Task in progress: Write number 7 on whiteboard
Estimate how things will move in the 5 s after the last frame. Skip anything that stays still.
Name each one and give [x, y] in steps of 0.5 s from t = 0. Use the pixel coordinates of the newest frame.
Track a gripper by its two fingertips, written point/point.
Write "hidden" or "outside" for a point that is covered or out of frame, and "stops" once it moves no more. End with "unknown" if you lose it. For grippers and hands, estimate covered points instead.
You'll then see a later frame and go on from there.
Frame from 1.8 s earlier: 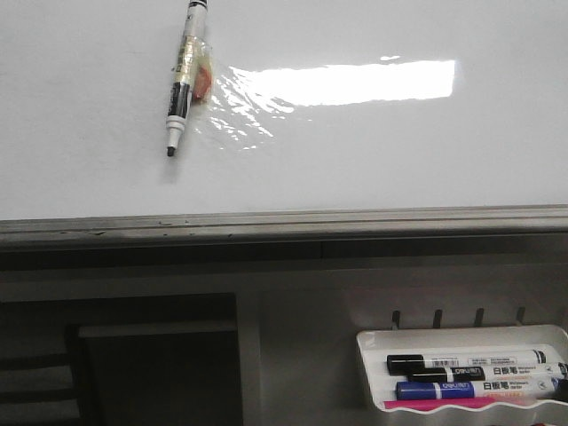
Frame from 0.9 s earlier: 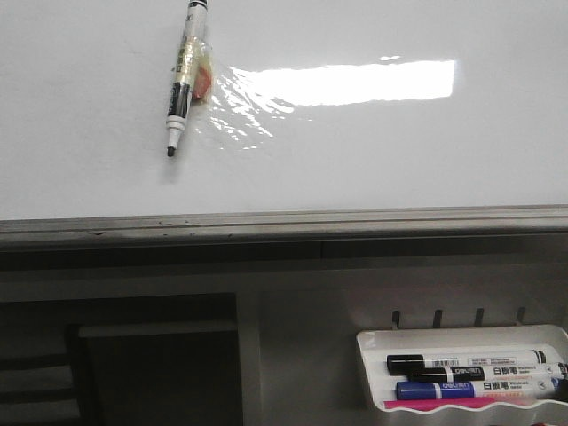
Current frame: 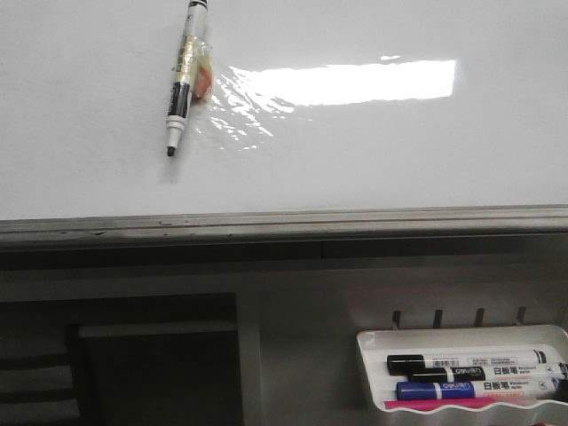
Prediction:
black whiteboard marker with taped red magnet: [186, 75] [186, 75] [186, 75] [186, 75] [186, 75] [186, 75] [189, 67] [215, 59] [300, 74] [330, 70] [342, 61]
left gripper: outside outside outside outside [143, 58]/[123, 10] [211, 90]/[200, 32] [210, 95]/[212, 46] [217, 105]/[207, 75] [279, 145]/[258, 109] [316, 140]/[288, 106] [345, 122]/[311, 95]
right gripper: outside outside outside outside outside outside outside [541, 4]/[550, 0] [476, 52]/[486, 0] [440, 57]/[439, 4] [414, 48]/[400, 8]

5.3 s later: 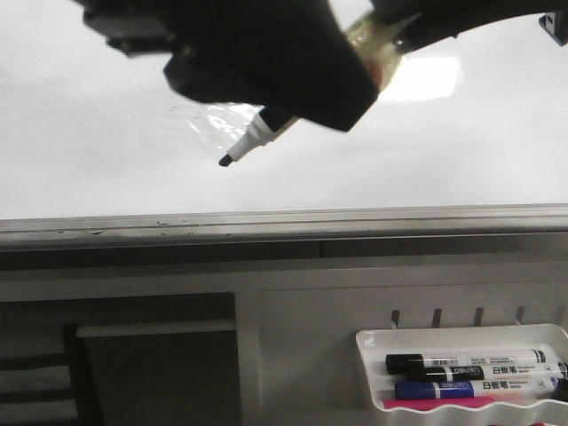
black whiteboard marker with taped red magnet: [350, 55] [370, 18] [393, 3] [378, 9] [363, 18] [412, 20] [373, 111] [403, 38] [412, 48] [414, 51] [399, 46]
left gripper: [362, 111]/[324, 89] outside outside outside outside outside outside [238, 11]/[217, 0] [385, 122]/[330, 22] [405, 137]/[359, 31] [380, 117]/[352, 79]
right gripper: [399, 43]/[376, 11] outside outside outside [396, 14]/[378, 2] [448, 16]/[430, 3] [417, 106]/[399, 78] [461, 16]/[442, 0] [467, 27]/[444, 4] [470, 30]/[446, 6] [472, 24]/[456, 1]

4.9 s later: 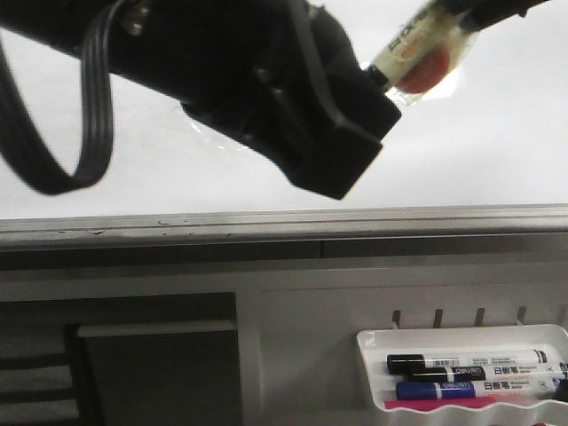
black whiteboard marker with taped red magnet: [413, 47] [343, 43] [136, 12] [151, 38] [166, 64] [168, 64] stops
left gripper: [390, 120]/[359, 82] [339, 105]/[321, 67] [162, 37]/[138, 49] [175, 68]/[177, 47] [189, 99]/[216, 44] outside outside outside outside outside outside
right gripper: [469, 24]/[446, 2] [486, 25]/[493, 0] outside outside outside outside outside outside outside outside outside

